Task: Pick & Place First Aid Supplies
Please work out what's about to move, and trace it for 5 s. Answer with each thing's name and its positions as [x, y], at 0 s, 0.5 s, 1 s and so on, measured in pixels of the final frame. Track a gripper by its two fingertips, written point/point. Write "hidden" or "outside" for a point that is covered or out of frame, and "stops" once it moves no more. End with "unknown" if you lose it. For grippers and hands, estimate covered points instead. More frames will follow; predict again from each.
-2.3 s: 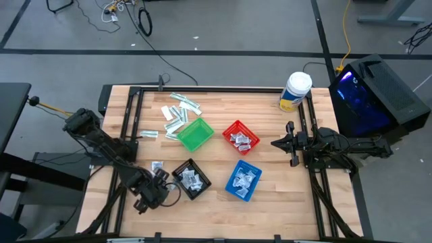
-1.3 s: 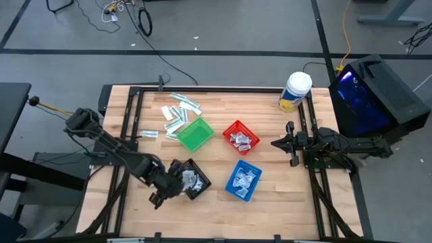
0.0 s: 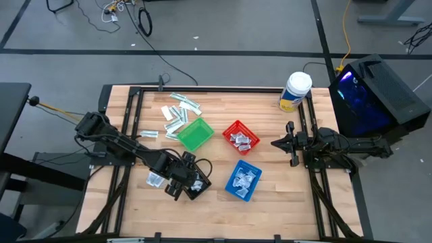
robot's left gripper: [192, 172]/[187, 182] [193, 172]/[187, 184] [184, 173]/[177, 188] [175, 180]/[166, 193] [169, 178]/[160, 191] [163, 177]/[154, 190] [162, 180]/[151, 194] [165, 176]/[155, 191] [158, 174]/[149, 188] stops

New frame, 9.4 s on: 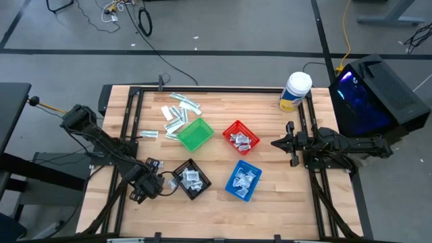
robot's left gripper: [153, 177]/[147, 191] [157, 179]/[150, 193] [158, 180]/[151, 193] [158, 180]/[151, 193] [158, 180]/[151, 193] [157, 180]/[151, 194] [156, 182]/[151, 193] [153, 182]/[148, 192] [153, 183]/[148, 193] [165, 184]/[160, 194] [184, 173]/[179, 184]

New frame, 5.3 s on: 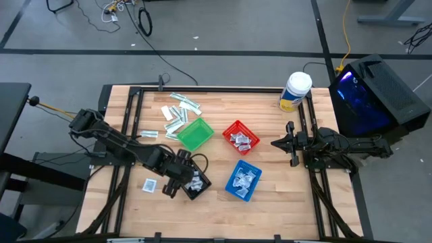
robot's left gripper: [189, 172]/[184, 183] [191, 171]/[185, 185] [187, 168]/[181, 184] [178, 174]/[171, 190] [166, 187]/[155, 202] [158, 200]/[141, 204] [153, 193]/[137, 191] [157, 192]/[142, 189] [157, 189]/[142, 186] stops

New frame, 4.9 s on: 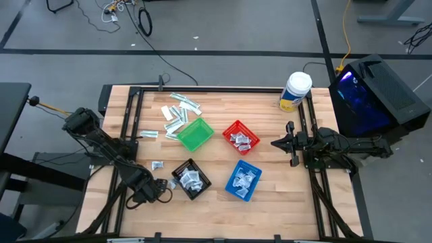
robot's left gripper: [157, 189]/[144, 186] [156, 188]/[146, 187] [156, 189]/[147, 188] [160, 194]/[151, 194] [172, 195]/[163, 197] [183, 183]/[174, 186] [191, 174]/[182, 178] [192, 173]/[183, 178] [194, 175]/[186, 180] stops

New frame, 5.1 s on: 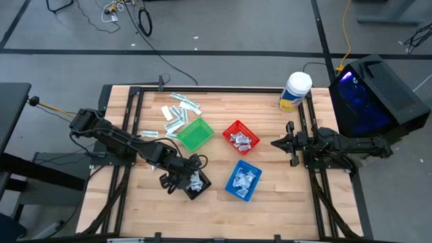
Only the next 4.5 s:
robot's left gripper: [195, 175]/[186, 181] [195, 175]/[184, 183] [190, 184]/[179, 193] [180, 187]/[168, 195] [175, 169]/[166, 180] [167, 159]/[160, 171] [159, 153]/[154, 169] [164, 155]/[160, 171] [161, 157]/[159, 173] [160, 157]/[159, 173]

